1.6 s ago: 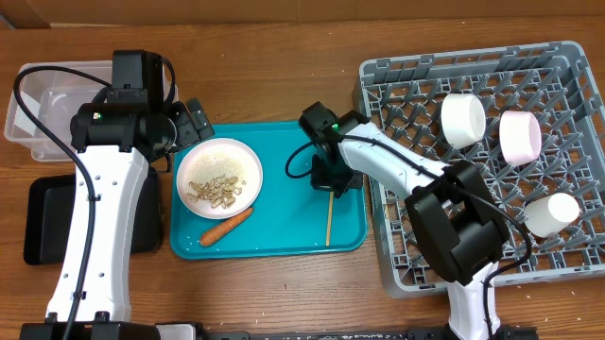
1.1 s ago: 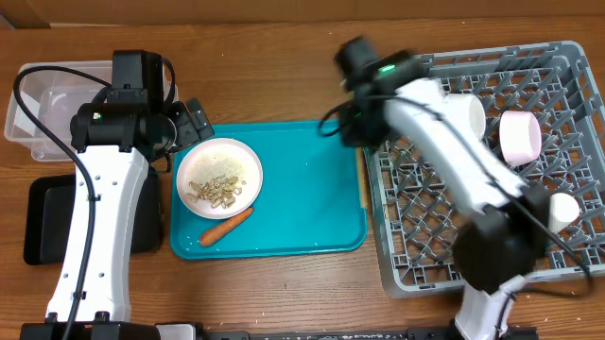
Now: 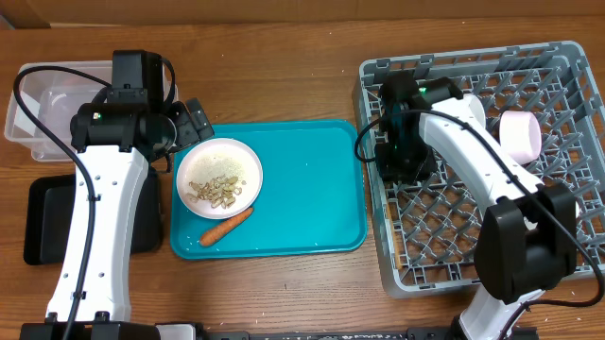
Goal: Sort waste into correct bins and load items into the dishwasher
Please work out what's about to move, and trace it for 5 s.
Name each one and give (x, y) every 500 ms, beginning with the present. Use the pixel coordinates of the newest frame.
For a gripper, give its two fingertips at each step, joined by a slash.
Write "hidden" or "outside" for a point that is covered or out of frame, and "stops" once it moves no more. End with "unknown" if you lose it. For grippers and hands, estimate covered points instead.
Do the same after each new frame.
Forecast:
pale pink plate: (219, 178) (219, 178) (219, 178) (219, 178) (220, 178) (220, 178) (219, 179) (216, 183) (213, 182) (210, 179) (206, 174)
rice and peanut scraps: (216, 184) (216, 184) (216, 184) (216, 184) (217, 184) (217, 184) (216, 186) (213, 189) (210, 189) (207, 185) (203, 181)
robot's left gripper: (154, 150)/(201, 126) (162, 152)/(210, 130) (226, 159)/(273, 150) (257, 171)/(296, 162) (257, 184)/(290, 177) (253, 183)/(276, 180) (260, 181)/(268, 180) (263, 181)/(263, 181) (255, 172)/(256, 172) (252, 174)/(252, 174) (249, 172)/(249, 172)
robot's right gripper: (388, 183)/(404, 181) (380, 120)/(401, 119) (431, 115)/(452, 119) (437, 115)/(457, 120) stops

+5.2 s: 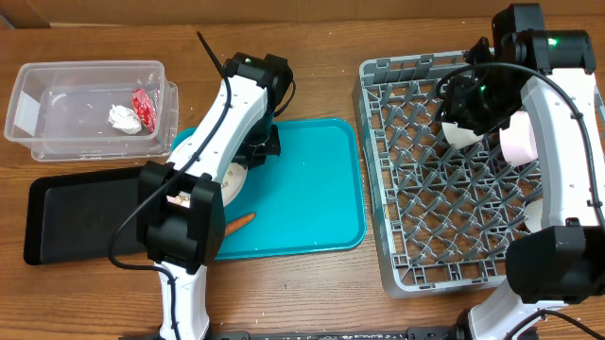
pale pink plate: (204, 171) (175, 173) (121, 182) (120, 194) (121, 205) (128, 209) (128, 207) (133, 207) (126, 203) (117, 196) (112, 191)
rice and peanut scraps: (201, 178) (172, 180) (118, 190) (118, 205) (119, 218) (125, 226) stops
robot's left gripper: (247, 168)/(247, 168) (215, 162)/(215, 162) (166, 161)/(166, 161) (165, 175)/(165, 175) (167, 181)/(167, 181) (156, 183)/(156, 183) (140, 183)/(140, 183) (142, 185)/(142, 184) (139, 180)/(139, 180) (107, 183)/(108, 183) (107, 177)/(107, 177)

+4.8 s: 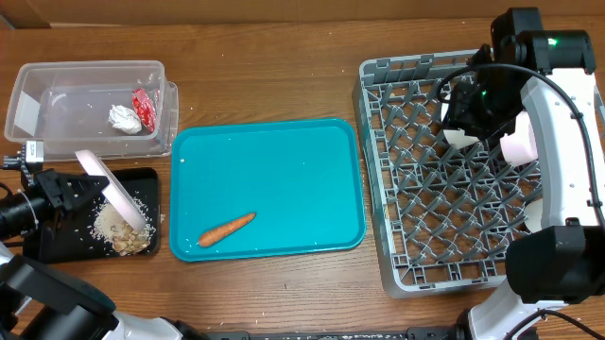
pale pink plate: (112, 191) (112, 191) (103, 201) (82, 226) (78, 245) (105, 255) (123, 245) (184, 191) (262, 169) (295, 172) (297, 173)
robot's left gripper: (107, 179)/(107, 179) (107, 177)/(107, 177) (106, 185)/(106, 185) (96, 201)/(97, 201) (108, 201)/(108, 201) (148, 226)/(148, 225) (161, 216)/(162, 216) (211, 166)/(211, 166) (314, 151)/(315, 151) (284, 166)/(329, 160) (170, 180)/(222, 160)
robot's right gripper: (444, 128)/(465, 133) (445, 128)/(466, 133) (445, 128)/(466, 133) (445, 128)/(466, 133) (444, 127)/(465, 131) (444, 126)/(465, 131) (444, 126)/(465, 131) (444, 125)/(465, 130) (444, 125)/(465, 130) (442, 121)/(474, 128) (383, 105)/(419, 105)

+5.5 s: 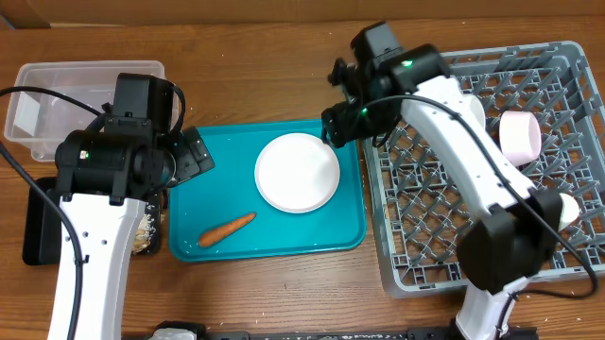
pale pink plate: (297, 173) (297, 173) (297, 173) (297, 173) (297, 180) (314, 162) (368, 91) (454, 68) (422, 107) (413, 113) (421, 117)
robot's right gripper: (327, 143)/(356, 134) (329, 166)/(353, 160) (329, 174)/(346, 170) (335, 176)/(352, 169) (331, 181)/(347, 174) (344, 176)/(344, 176) (425, 82)/(425, 82) (504, 89)/(504, 89) (458, 123)/(458, 123) (388, 134)/(421, 138) (331, 146)/(378, 139)

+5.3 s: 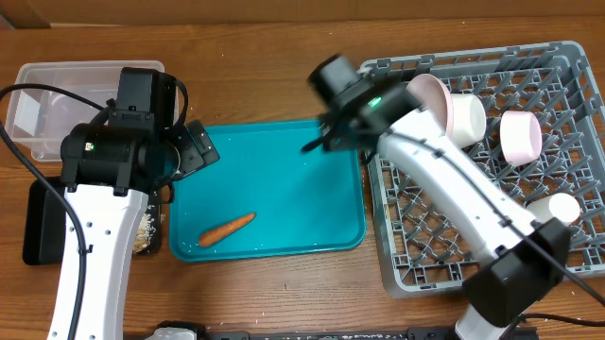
pale pink plate: (427, 119) (422, 120) (401, 125) (388, 128) stops
orange carrot: (227, 230) (227, 230) (227, 230) (227, 230) (227, 230) (227, 230) (224, 227) (210, 214) (197, 202) (140, 211) (113, 231)
robot's left gripper: (152, 179)/(203, 151) (156, 190)/(206, 163) (156, 188)/(206, 161) (157, 190)/(207, 163) (182, 227)/(223, 192) (220, 245)/(238, 201) (224, 250)/(237, 211) (231, 216)/(232, 213) (207, 201)/(209, 198) (126, 212)/(128, 208) (112, 234)/(115, 229)
robot's right gripper: (344, 131)/(386, 127) (498, 94)/(503, 96) (443, 118)/(448, 119) (435, 116)/(454, 121) (469, 117)/(493, 126) stops

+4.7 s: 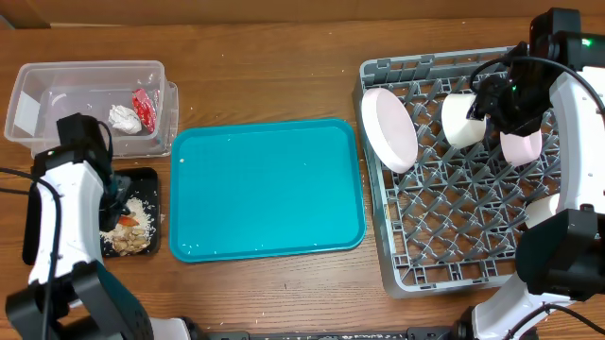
orange carrot: (112, 217) (118, 233) (124, 237) (119, 237) (118, 237) (115, 235) stops
robot's left gripper: (109, 220)/(111, 216) (113, 242)/(121, 228) (96, 218)/(118, 186) (158, 188)/(207, 168) (169, 204)/(221, 188) (151, 238)/(205, 226) (152, 260)/(206, 247) stops
robot's right gripper: (469, 118)/(494, 127) (468, 120)/(494, 129) (464, 114)/(492, 124) (414, 128)/(448, 132) (432, 135)/(480, 139) (451, 220)/(507, 220) (453, 227)/(509, 227) (464, 225)/(526, 219) (442, 187)/(498, 178) (430, 194)/(481, 186) (431, 194)/(481, 186)

